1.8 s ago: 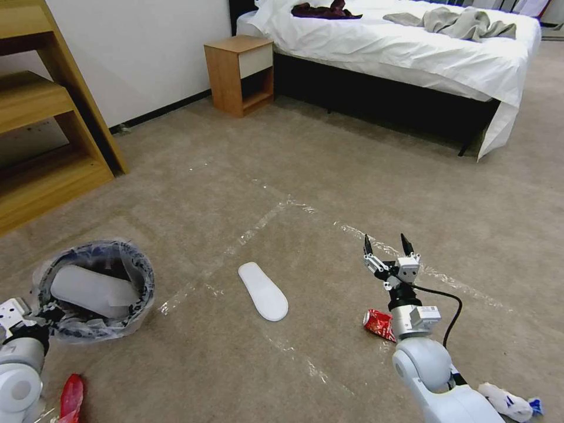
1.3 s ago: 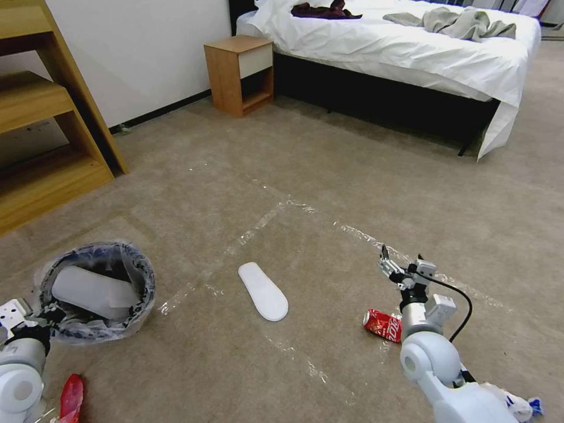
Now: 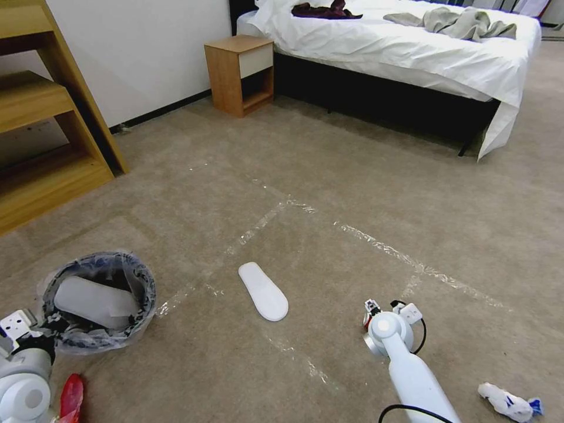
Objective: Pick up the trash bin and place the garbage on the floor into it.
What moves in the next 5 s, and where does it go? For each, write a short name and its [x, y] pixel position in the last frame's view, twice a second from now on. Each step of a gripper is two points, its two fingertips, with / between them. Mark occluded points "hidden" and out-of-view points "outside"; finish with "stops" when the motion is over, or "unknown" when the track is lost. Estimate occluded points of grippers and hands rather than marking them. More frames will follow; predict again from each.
trash bin with plastic liner: [99, 302] [100, 301] [101, 302] [103, 304] [104, 306] [104, 309] [105, 310] [106, 313] [105, 315] [106, 311] [108, 303]
crushed red cola can: [386, 326] [386, 326] [388, 322] [388, 321] [388, 322] [388, 322] [387, 321] [388, 322] [393, 322] [398, 289] [401, 237]
robot's left gripper: [58, 311]/[58, 310] [59, 310]/[59, 310] [60, 311]/[61, 310] [62, 311]/[63, 311] [63, 315]/[64, 314] [63, 318]/[64, 318] [65, 319]/[65, 319] [65, 322]/[66, 321] [64, 324]/[65, 324] [65, 323]/[65, 323] [65, 315]/[65, 315]
robot's right gripper: [393, 332]/[373, 304] [387, 333]/[368, 306] [378, 333]/[359, 309] [382, 326]/[363, 303] [385, 336]/[368, 311] [380, 328]/[366, 303] [388, 326]/[376, 300] [388, 328]/[378, 305] [385, 322]/[380, 311] [390, 312]/[384, 301] [395, 258]/[387, 250]

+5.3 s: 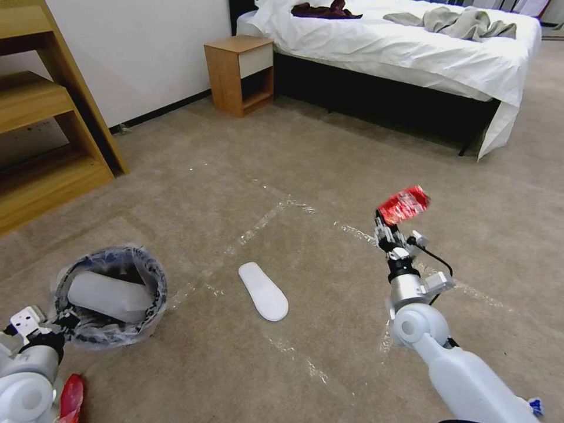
trash bin with plastic liner: [110, 298] [128, 293] [139, 295] [144, 295] [145, 292] [146, 289] [147, 287] [146, 288] [144, 289] stops
crushed red cola can: [404, 205] [346, 172] [255, 176] [144, 216] [145, 232] [146, 247] [149, 266] [162, 296] [168, 307] stops
robot's left gripper: [73, 306]/[73, 306] [94, 301]/[94, 301] [107, 300]/[108, 300] [109, 299]/[109, 299] [111, 294]/[112, 293] [112, 291]/[112, 291] [112, 291]/[112, 291] [111, 292]/[111, 292] [108, 294]/[109, 294] stops
robot's right gripper: [388, 216]/[379, 211] [339, 193]/[328, 194] [244, 189]/[230, 198] [154, 240]/[138, 257] [148, 269]/[134, 285] [156, 275]/[143, 291] [157, 275]/[141, 296] [165, 268]/[134, 308] [167, 267]/[135, 309] [140, 246]/[99, 286] [112, 198]/[59, 237]

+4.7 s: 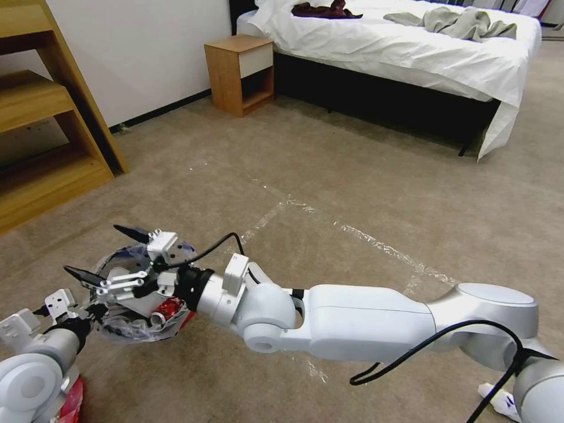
trash bin with plastic liner: [142, 292] [138, 288] [134, 285] [122, 283] [113, 281] stops
crushed red cola can: [168, 308] [164, 305] [159, 301] [148, 298] [141, 297] stops
robot's left gripper: [108, 296]/[108, 296] [106, 295]/[106, 295] [97, 290]/[97, 289] [82, 288]/[82, 288] [73, 286]/[73, 285] [72, 289]/[72, 289] stops
robot's right gripper: [122, 230]/[75, 271] [139, 142]/[86, 166] [340, 63]/[305, 57] [451, 90]/[416, 81] [478, 149]/[434, 145] [451, 201]/[409, 200] [440, 219]/[398, 219] [443, 215]/[399, 216] [412, 214]/[372, 215] [397, 214]/[359, 215] [395, 213]/[357, 215]

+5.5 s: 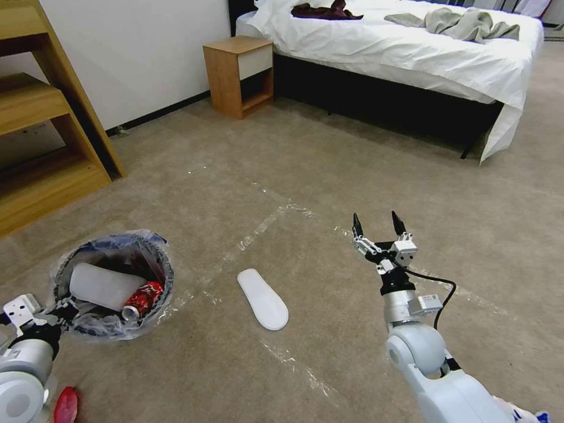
crushed red cola can: [143, 301] [141, 302] [144, 303] [145, 302] [145, 301] [138, 302] stops
robot's left gripper: [73, 293]/[73, 293] [71, 294]/[72, 294] [75, 296]/[75, 295] [80, 296]/[81, 296] [76, 293]/[76, 293] [70, 292]/[70, 291] [61, 296]/[62, 296] [66, 296]/[66, 296] stops
robot's right gripper: [394, 214]/[356, 216] [392, 214]/[354, 216] [391, 211]/[353, 214] [394, 213]/[356, 216] [393, 212]/[354, 215] [396, 213]/[357, 216] [396, 210]/[356, 214] [358, 222]/[321, 224] [306, 266]/[272, 273] [300, 286]/[268, 295] [289, 295]/[259, 305]

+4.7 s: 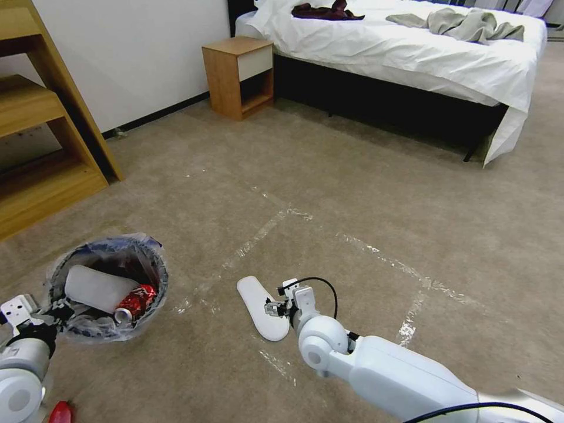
robot's right gripper: [299, 289]/[267, 298] [288, 297]/[257, 308] [291, 302]/[262, 311] [289, 304]/[261, 312] [290, 308]/[264, 317] [287, 312]/[261, 321] [283, 316]/[258, 326] [286, 315]/[262, 324] [286, 318]/[262, 327] [284, 321]/[261, 331] [283, 322]/[261, 333]

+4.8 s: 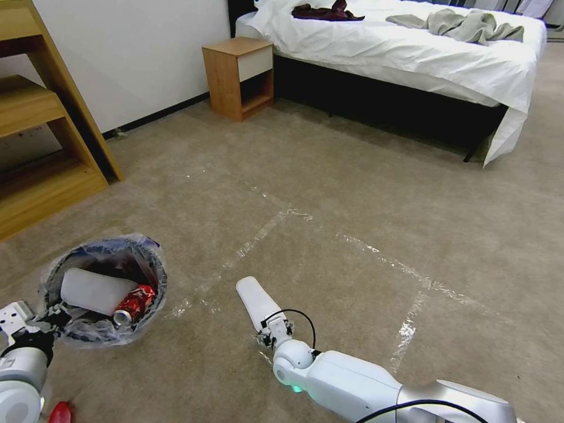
trash bin with plastic liner: [105, 291] [105, 291] [105, 292] [106, 293] [110, 294] [113, 295] [117, 294] [121, 289] [123, 287] [126, 285] [126, 281]
crushed red cola can: [134, 304] [134, 305] [134, 305] [135, 307] [138, 308] [142, 309] [146, 309] [150, 305] [153, 302] [156, 300] [157, 297]
white slipper: [263, 308] [261, 310] [260, 311] [261, 313] [258, 280] [255, 239] [243, 199] [191, 174] [117, 174] [78, 206] [69, 254]
robot's left gripper: [63, 299]/[64, 299] [63, 301]/[64, 300] [64, 301]/[64, 300] [66, 300]/[67, 300] [64, 301]/[65, 301] [68, 300]/[68, 300] [78, 302]/[78, 302] [84, 297]/[84, 297] [86, 294]/[86, 294] [89, 291]/[89, 291] [88, 288]/[88, 288]
robot's right gripper: [283, 322]/[261, 332] [280, 324]/[263, 332] [274, 329]/[271, 330] [277, 330]/[277, 330] [285, 307]/[285, 307] [295, 282]/[295, 282] [272, 234]/[272, 234] [234, 215]/[234, 215] [181, 227]/[181, 228] [152, 259]/[151, 260] [143, 287]/[143, 287]

